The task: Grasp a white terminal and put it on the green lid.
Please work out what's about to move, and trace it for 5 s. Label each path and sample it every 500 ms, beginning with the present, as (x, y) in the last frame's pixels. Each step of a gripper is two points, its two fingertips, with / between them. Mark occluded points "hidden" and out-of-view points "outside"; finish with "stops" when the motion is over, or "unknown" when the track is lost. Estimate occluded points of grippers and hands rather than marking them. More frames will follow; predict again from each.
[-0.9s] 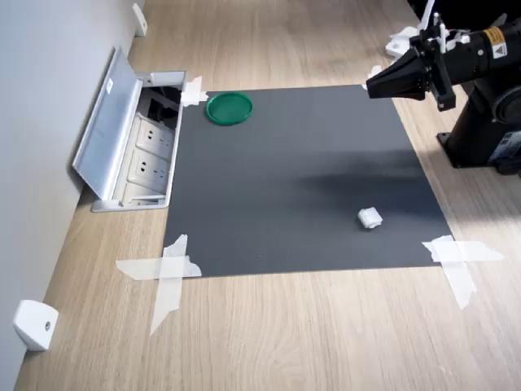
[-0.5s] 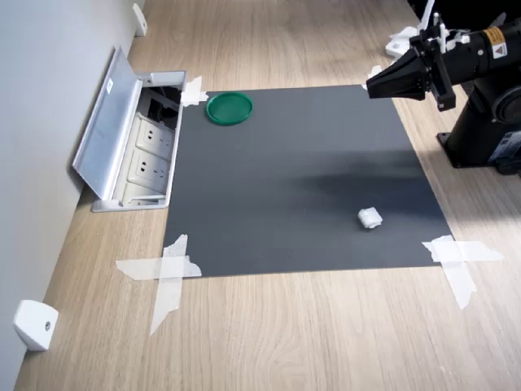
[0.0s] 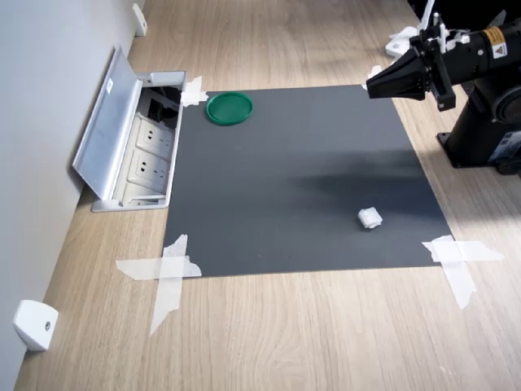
gripper: (373, 91)/(373, 91) (346, 50)/(346, 50) (341, 82)/(341, 82) (413, 116)/(412, 116) (407, 104)/(371, 94) (399, 155)/(363, 158) (415, 178)/(379, 188) (393, 201)/(362, 210) (387, 212)/(355, 219) (389, 212)/(356, 219) (377, 214)/(359, 218)

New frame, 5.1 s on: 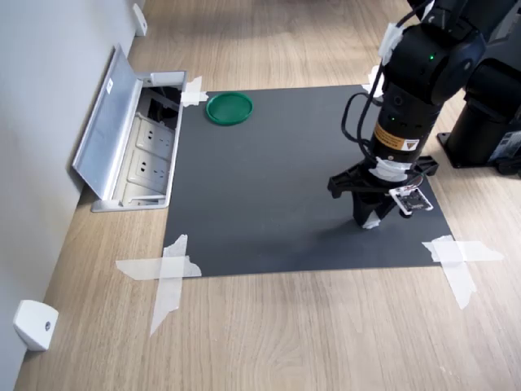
white terminal block: (370, 218) (319, 169) (257, 110) (242, 92) (229, 79) (234, 98) (234, 103) stops
gripper: (377, 214)/(360, 218) (337, 179)/(316, 177) (250, 84)/(236, 74) (252, 84)/(244, 74) (232, 84)/(227, 74) (238, 100)/(233, 91) (228, 93)/(217, 72) (191, 21)/(189, 18) outside (334, 13)/(334, 13) (360, 53)/(360, 53)

